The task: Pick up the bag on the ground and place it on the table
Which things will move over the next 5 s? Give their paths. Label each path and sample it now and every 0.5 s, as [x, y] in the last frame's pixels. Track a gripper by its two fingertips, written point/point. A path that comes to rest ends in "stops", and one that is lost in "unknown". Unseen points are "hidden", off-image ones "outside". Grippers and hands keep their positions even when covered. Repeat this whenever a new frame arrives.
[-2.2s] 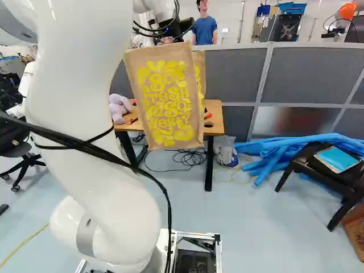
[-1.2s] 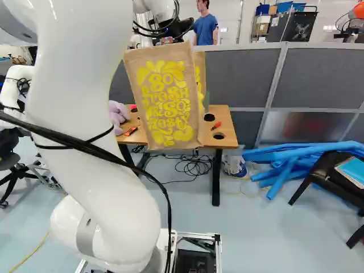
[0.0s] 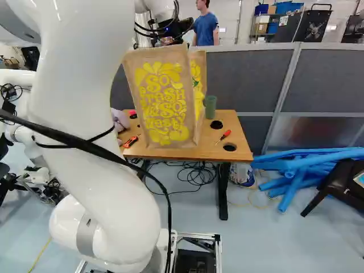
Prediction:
burlap tote bag with lemon print: [167, 95] [166, 95] [167, 94] [169, 94] [172, 92] [175, 90] [177, 89] [179, 90] [179, 96] [181, 104] [182, 111]
robot's right gripper: [183, 87]/[185, 87] [183, 87]/[185, 87] [183, 87]/[185, 87] [183, 87]/[185, 88] [183, 87]/[184, 88] [183, 87]/[183, 88] [183, 87]/[183, 88] [183, 88]/[183, 89] [183, 96]/[183, 97] [184, 103]/[184, 104] [185, 110]/[184, 110]

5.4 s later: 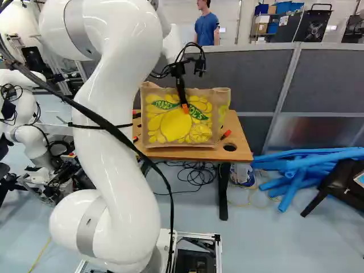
robot's right gripper: [185, 114]/[185, 115] [186, 119]/[185, 120] [186, 118]/[185, 120] [186, 113]/[183, 119] [185, 106]/[183, 113] [185, 99]/[182, 107] [184, 92]/[182, 100] [184, 87]/[181, 96] stops

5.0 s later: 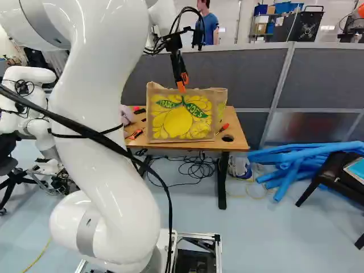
burlap tote bag with lemon print: [185, 114] [187, 108] [188, 104] stops
robot's right gripper: [184, 87]/[181, 96] [184, 87]/[181, 96] [184, 87]/[181, 96] [184, 87]/[181, 96] [184, 87]/[181, 97] [182, 89]/[182, 100] [179, 93]/[183, 104] [176, 97]/[184, 110] [171, 102]/[184, 116] [166, 108]/[183, 121] [161, 115]/[182, 125]

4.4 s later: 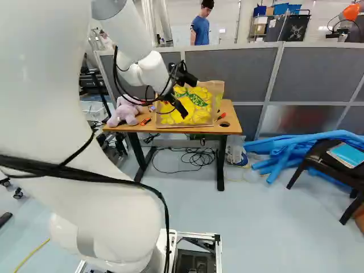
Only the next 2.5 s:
robot's right gripper: [167, 107]/[183, 120] [162, 114]/[182, 124] [159, 120]/[181, 127] [157, 125]/[181, 129] [155, 129]/[180, 130] [155, 131]/[180, 131]

